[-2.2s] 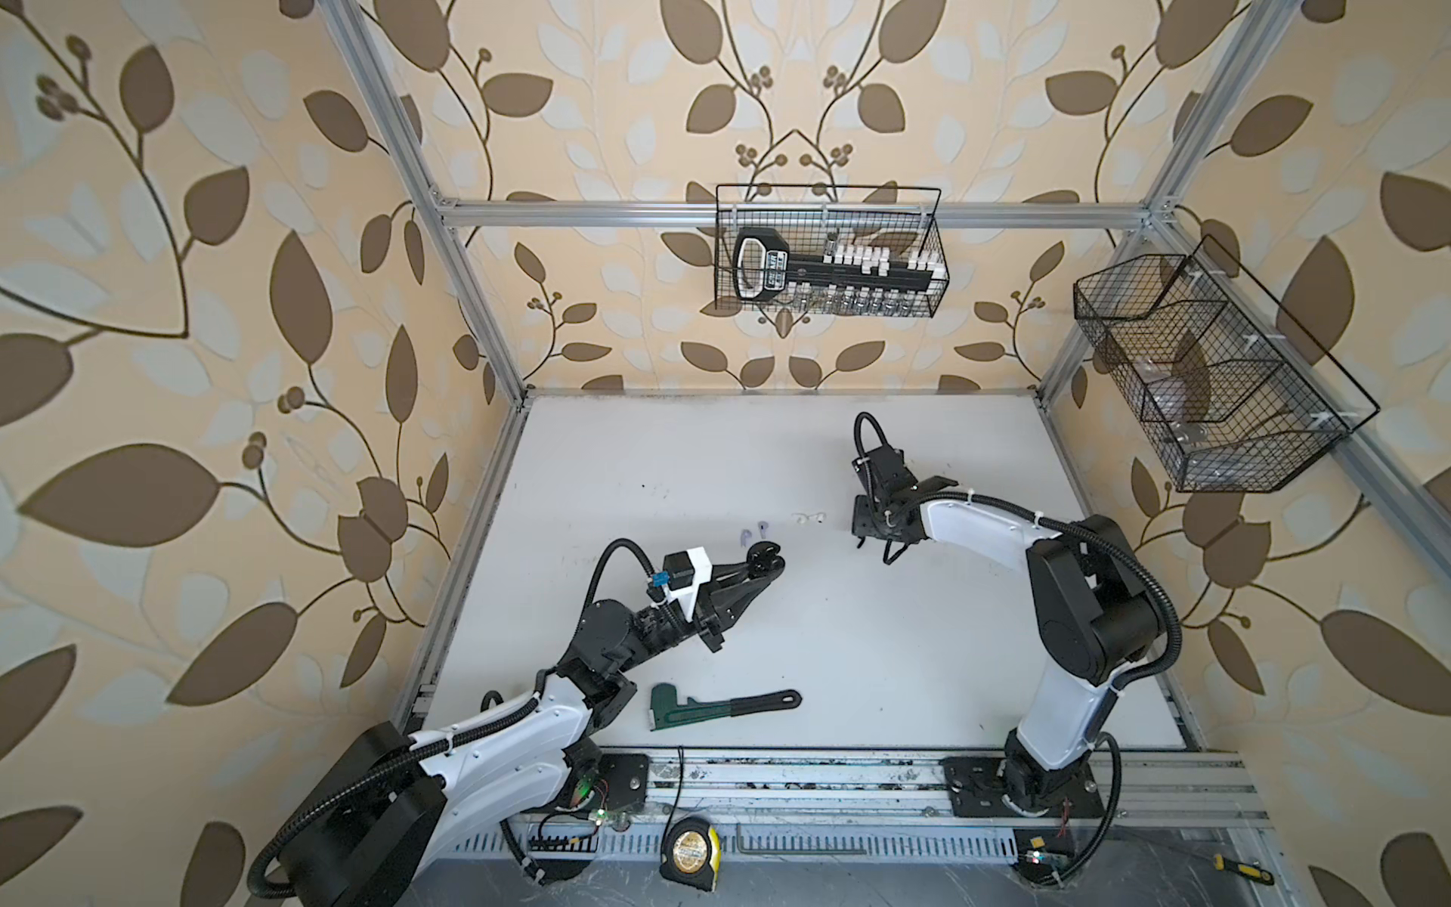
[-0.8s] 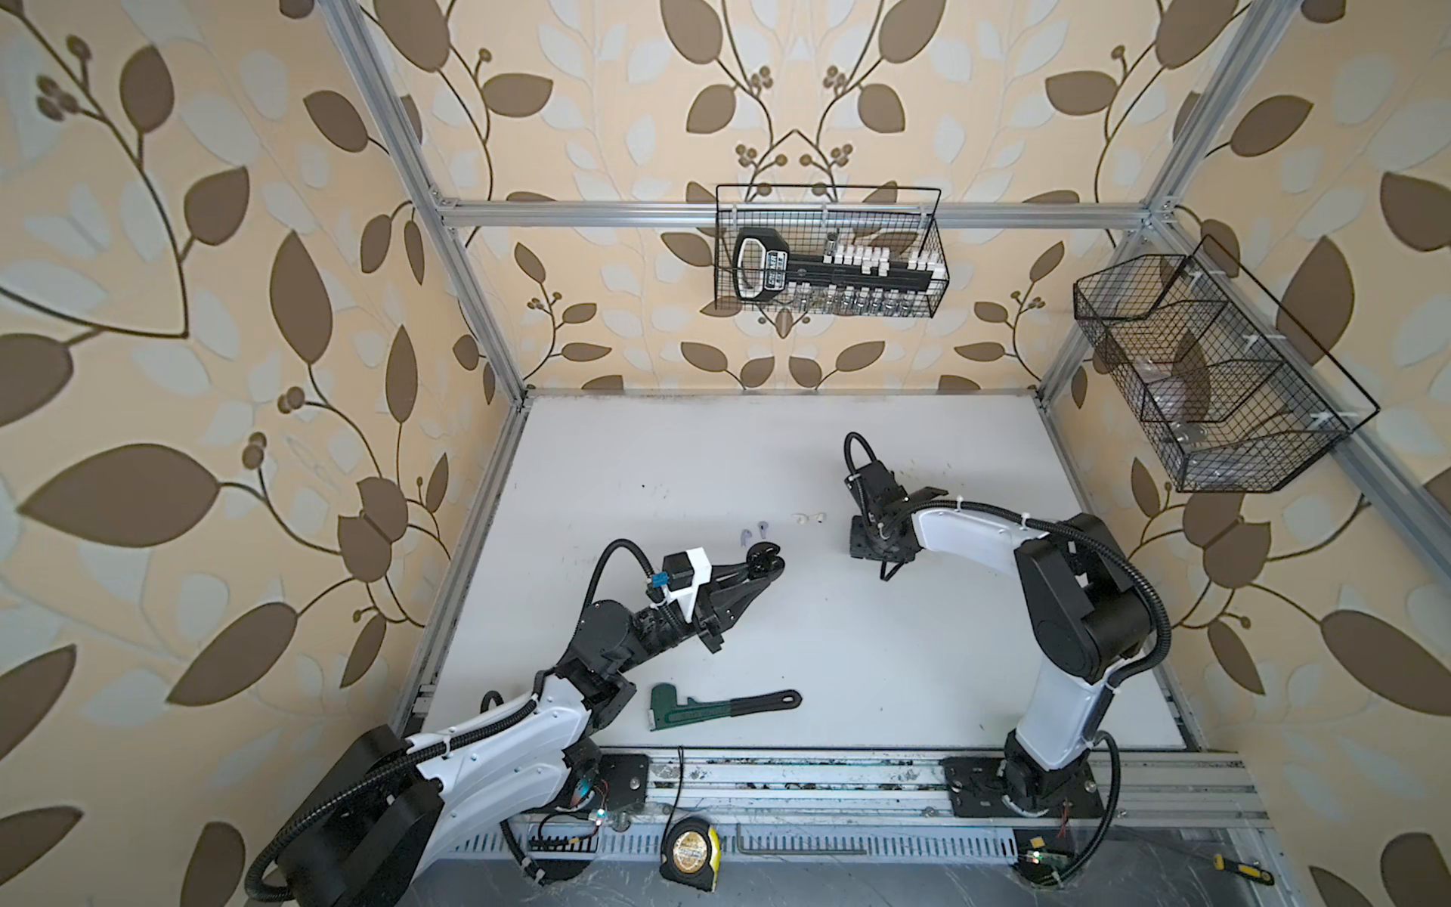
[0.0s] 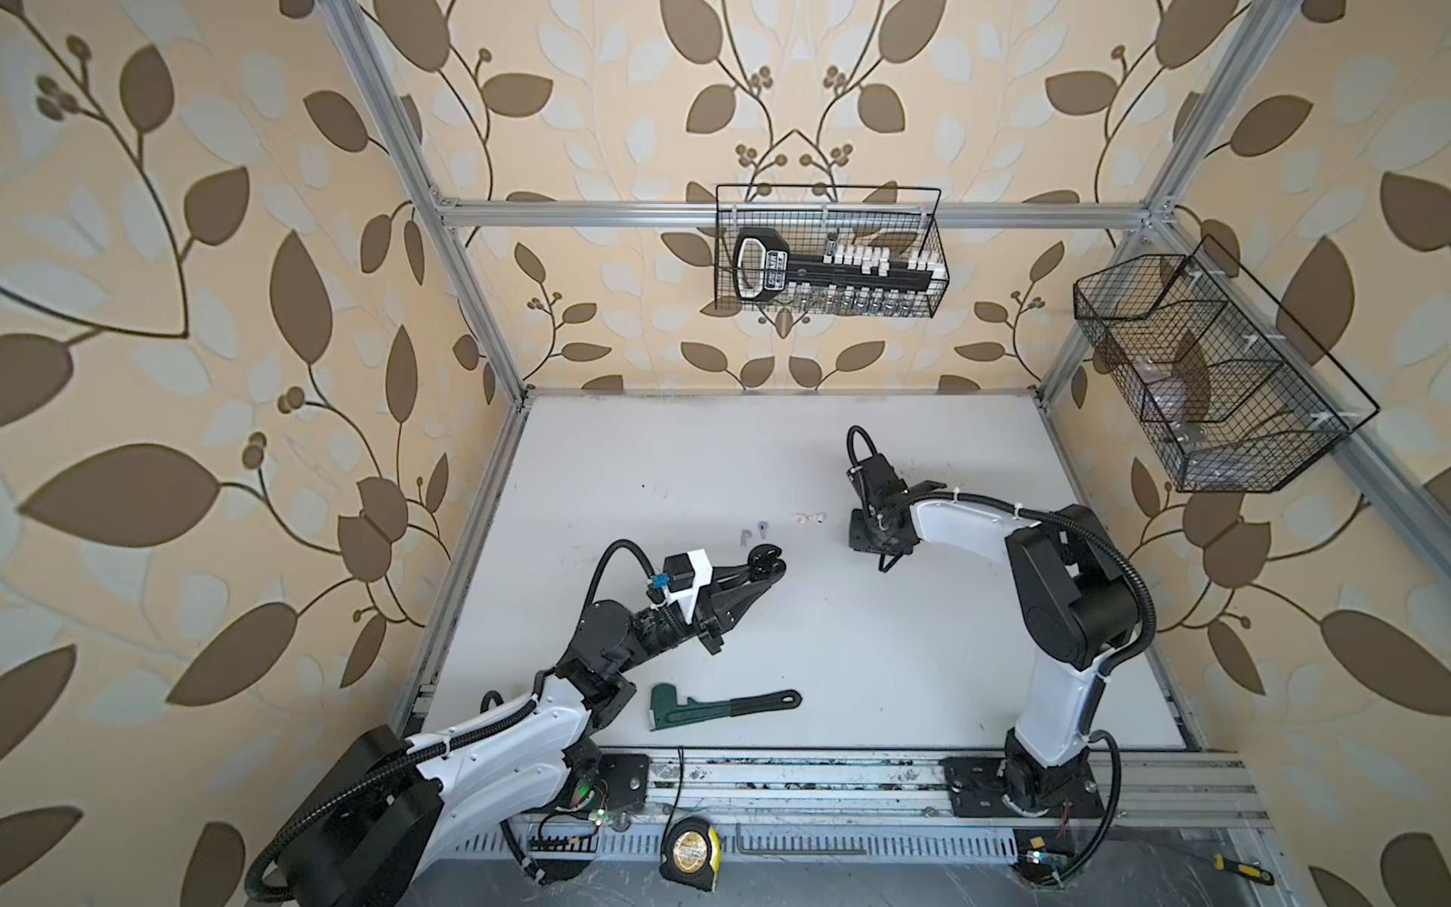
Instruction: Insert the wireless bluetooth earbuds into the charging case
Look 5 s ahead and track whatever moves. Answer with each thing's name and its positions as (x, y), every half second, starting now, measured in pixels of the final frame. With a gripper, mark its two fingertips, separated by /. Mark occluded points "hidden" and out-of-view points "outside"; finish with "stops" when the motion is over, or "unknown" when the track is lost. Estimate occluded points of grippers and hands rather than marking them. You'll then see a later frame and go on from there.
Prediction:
black charging case: (766, 560) (766, 560) (766, 560) (766, 561) (768, 563) (772, 566) (776, 563) (784, 553) (794, 551) (805, 555) (806, 554)
robot's left gripper: (762, 568)/(768, 580) (762, 569)/(768, 582) (762, 570)/(768, 582) (762, 570)/(768, 582) (764, 571)/(770, 583) (767, 575)/(773, 587) (773, 571)/(779, 582) (776, 562)/(783, 571) (800, 567)/(805, 575) (807, 570)/(812, 579) (801, 558)/(806, 567)
robot's right gripper: (860, 540)/(880, 543) (861, 537)/(874, 539) (858, 539)/(871, 540) (860, 539)/(870, 540) (860, 539)/(870, 540) (863, 538)/(869, 539) (873, 539)/(878, 539) (868, 520)/(874, 521) (857, 516)/(866, 515) (814, 535)/(822, 533) (804, 543)/(812, 540)

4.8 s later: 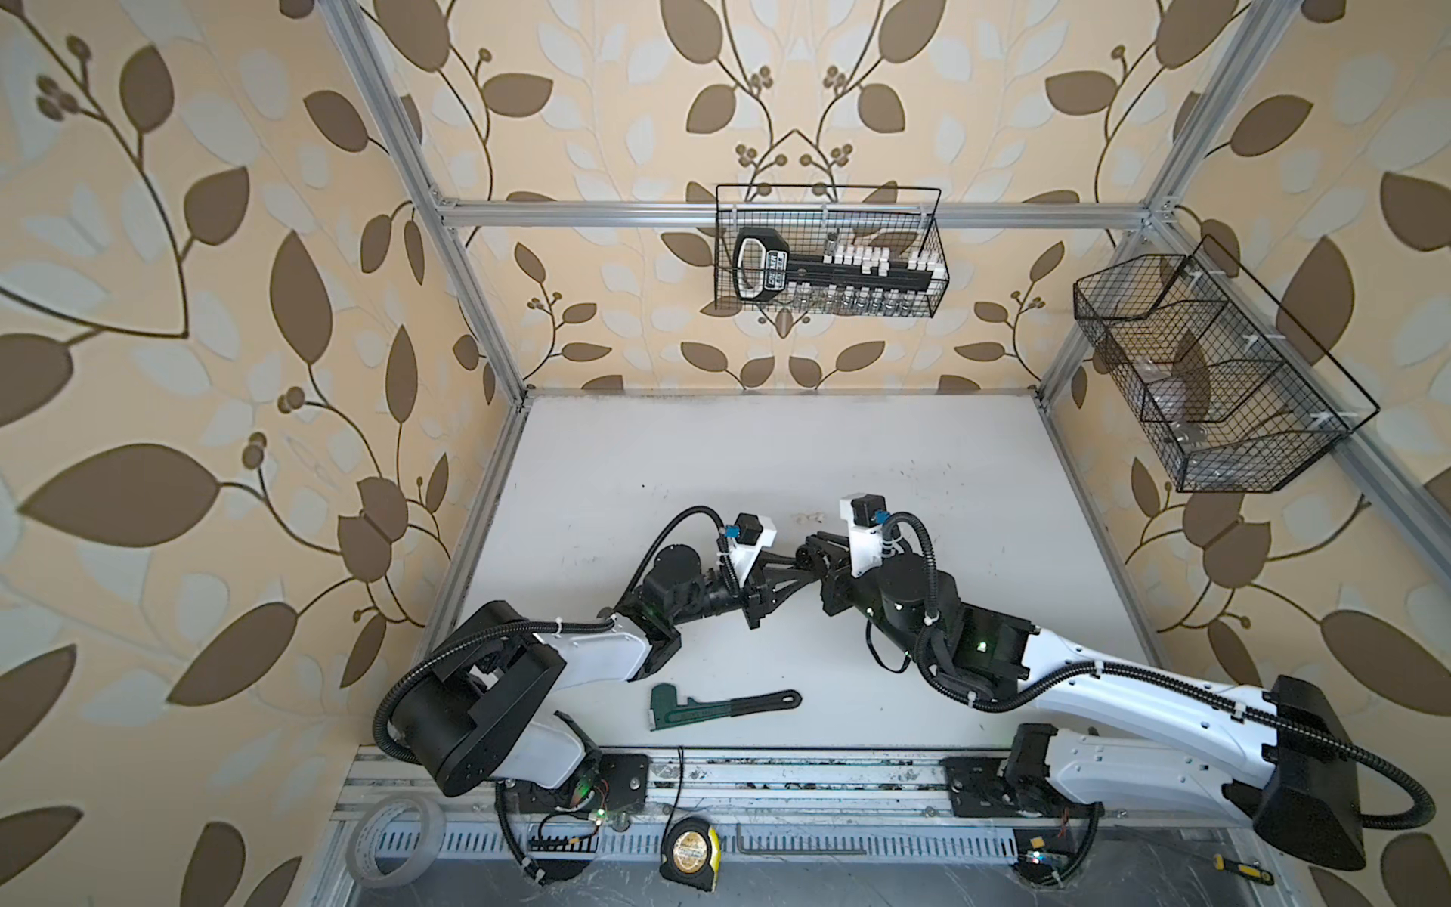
black charging case: (812, 558) (803, 553) (800, 553) (797, 553) (790, 553) (787, 551) stops
robot's left gripper: (805, 566)/(810, 575) (796, 556)/(801, 565) (795, 558)/(801, 567) (790, 558)/(796, 567) (782, 558)/(789, 567) stops
robot's right gripper: (808, 540)/(817, 537) (801, 542)/(808, 539) (795, 546)/(801, 543) (795, 546)/(801, 544) (786, 550)/(792, 547) (776, 557)/(791, 549) (800, 550)/(822, 537) (802, 550)/(817, 543) (793, 559)/(808, 551) (784, 566)/(806, 553) (783, 566)/(811, 550)

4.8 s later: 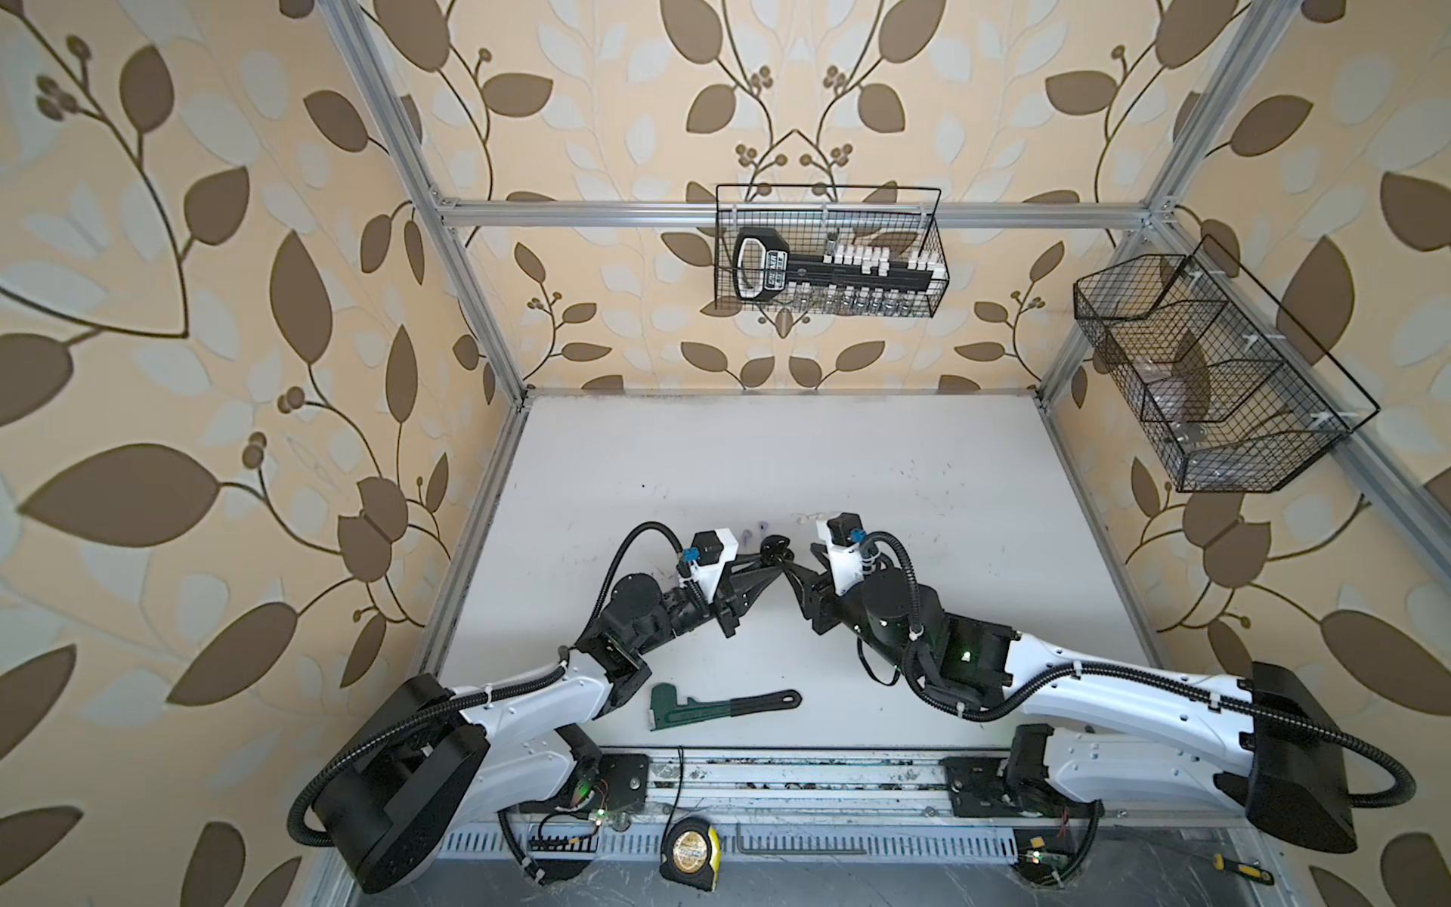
black charging case: (775, 551) (782, 559) (791, 569) (799, 578) (802, 580) (806, 581) (784, 571) (746, 552) (707, 533) stops
black earbud: (780, 556) (785, 565) (794, 576) (801, 583) hidden hidden hidden hidden hidden hidden hidden
robot's left gripper: (772, 559)/(779, 569) (778, 568)/(783, 579) (784, 574)/(789, 585) (793, 587)/(797, 599) (798, 585)/(801, 597) (801, 583)/(804, 595) (791, 564)/(796, 574) (719, 495)/(727, 493) (707, 538)/(715, 534) (707, 526)/(715, 521) (694, 531)/(718, 517)
robot's right gripper: (783, 564)/(810, 550) (782, 566)/(811, 550) (806, 542)/(836, 530) (804, 545)/(829, 537) (801, 550)/(824, 539) (804, 552)/(823, 539) (846, 527)/(871, 520) (878, 528)/(907, 534) (868, 529)/(897, 535) stops

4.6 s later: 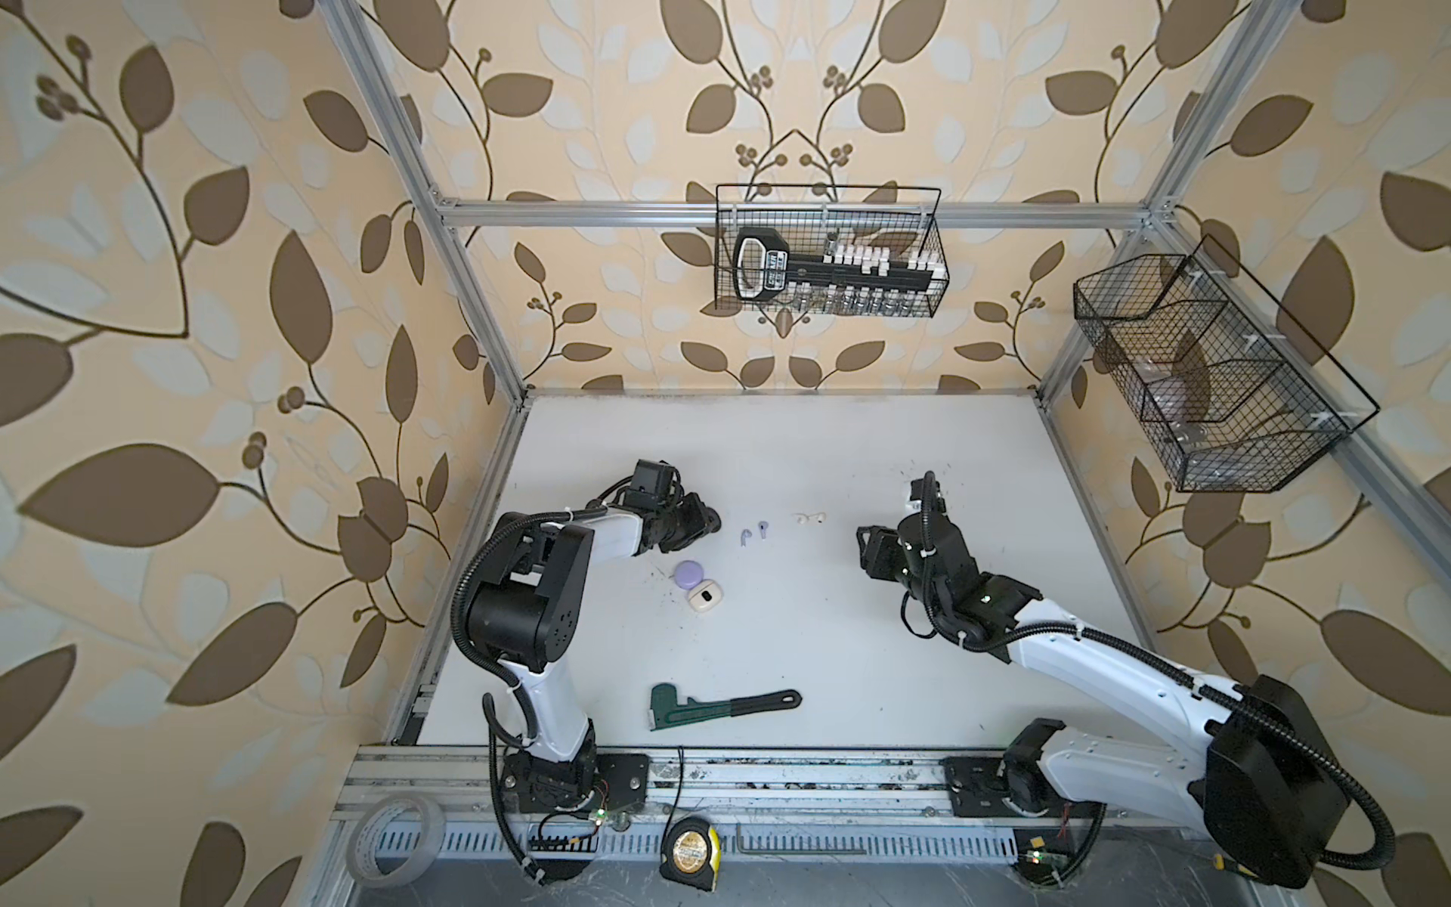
robot's left gripper: (707, 525)/(714, 521) (691, 531)/(718, 516) (639, 528)/(676, 511) (603, 539)/(644, 514) (591, 550)/(631, 519) (566, 571)/(601, 531) (562, 573)/(597, 533) (563, 573)/(597, 532) stops
robot's right gripper: (860, 532)/(889, 537) (859, 534)/(889, 539) (834, 534)/(873, 534) (775, 531)/(832, 520) (727, 543)/(778, 521) (677, 579)/(720, 549) (675, 588)/(709, 561) (678, 579)/(703, 559) (680, 577)/(705, 558) (681, 577)/(708, 558) (695, 577)/(716, 563)

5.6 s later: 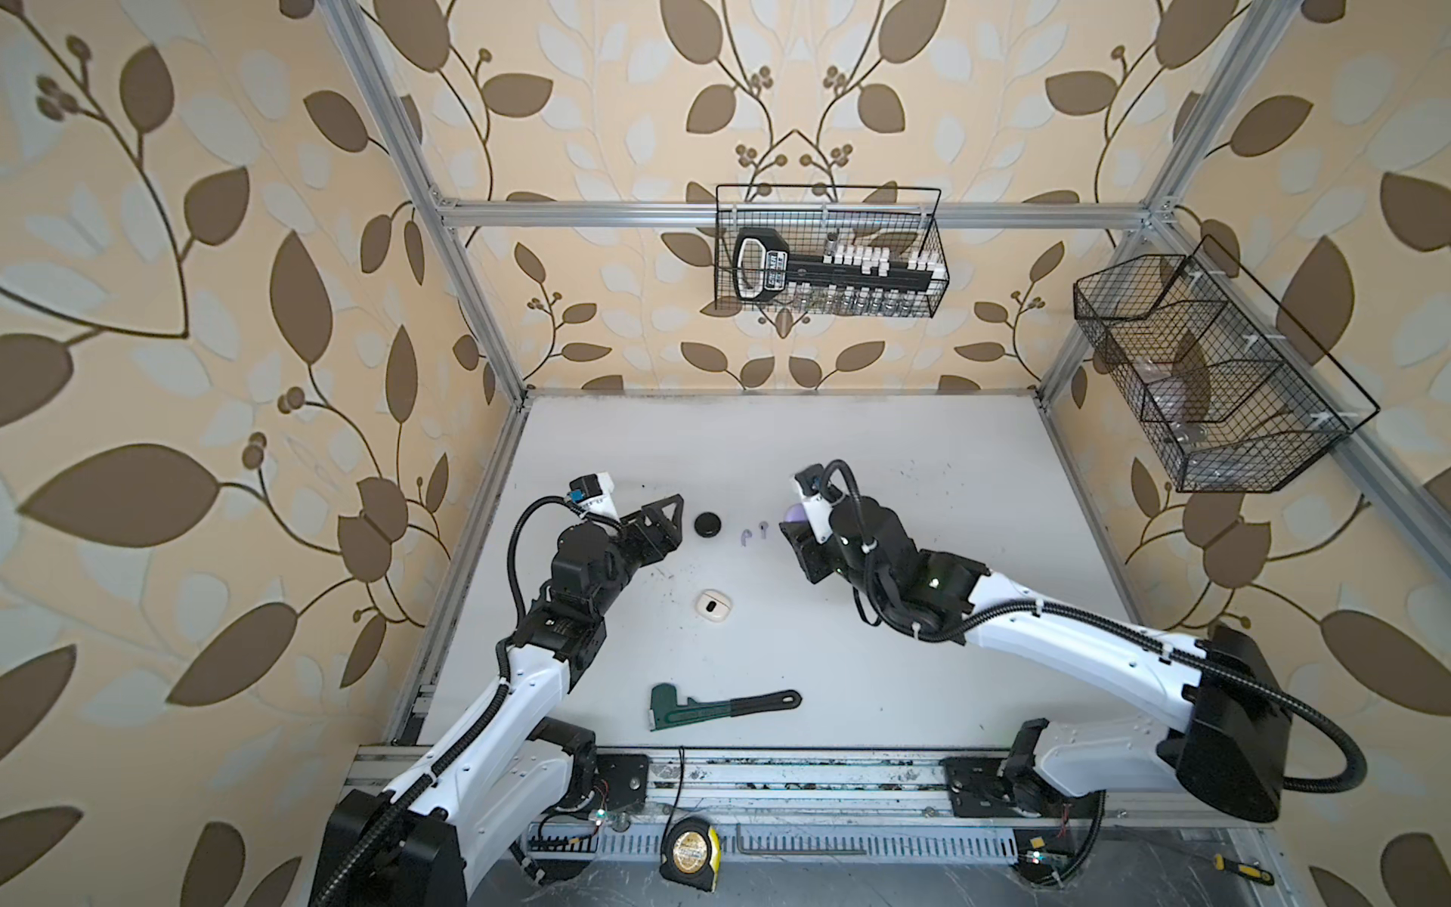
purple charging case: (794, 519) (805, 535) (815, 549) (823, 560) (821, 562) (821, 562) (821, 564) (799, 555) (782, 559) (788, 570) (793, 576)
robot's left gripper: (644, 512)/(680, 499) (711, 505)/(737, 516) (756, 526)/(772, 545) (789, 544)/(803, 563) (803, 556)/(815, 573) (813, 562)/(822, 576) (817, 568)/(822, 576) (796, 553)/(802, 560) (775, 562)/(781, 572) (787, 570)/(791, 581) (790, 576)/(793, 589)
robot's right gripper: (784, 525)/(808, 510) (795, 546)/(819, 525) (805, 569)/(825, 546) (807, 569)/(828, 545) (806, 572)/(825, 547) (804, 575)/(823, 551) (805, 577)/(823, 552) (799, 585)/(826, 550) (834, 562)/(880, 526) (804, 584)/(833, 552) (799, 580)/(827, 548)

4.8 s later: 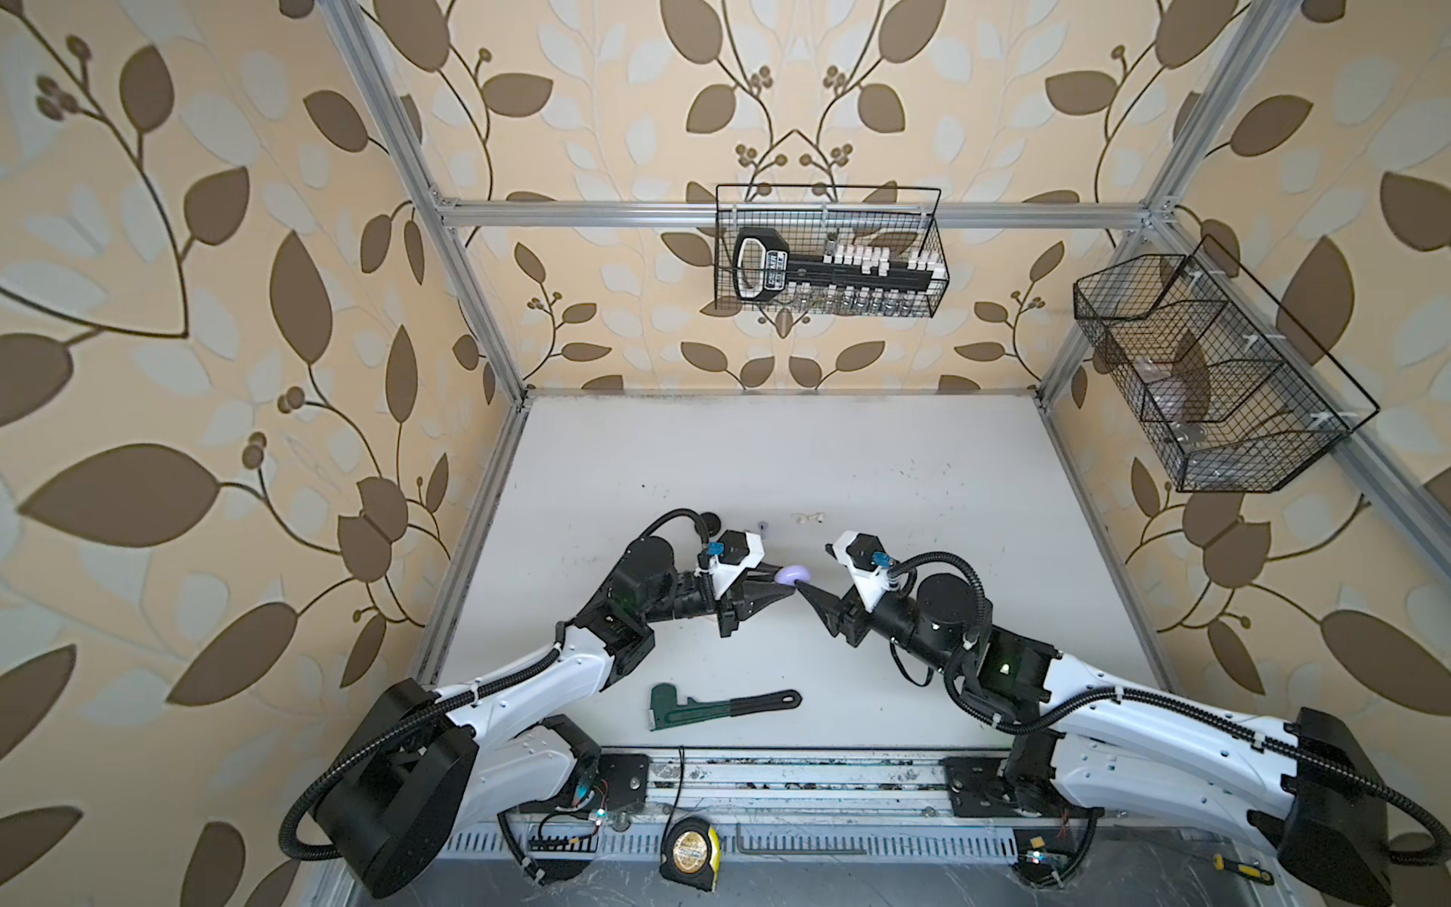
purple charging case: (791, 576) (790, 571) (768, 554) (745, 539) (738, 537) stops
robot's left gripper: (790, 576)/(793, 589) (791, 579)/(794, 592) (764, 560)/(768, 570) (742, 546)/(748, 555) (733, 542)/(740, 551) stops
robot's right gripper: (798, 582)/(826, 550) (811, 560)/(840, 535) (867, 505)/(912, 500) (775, 496)/(810, 493) (761, 514)/(790, 507) (753, 525)/(779, 517) (754, 528)/(770, 523) stops

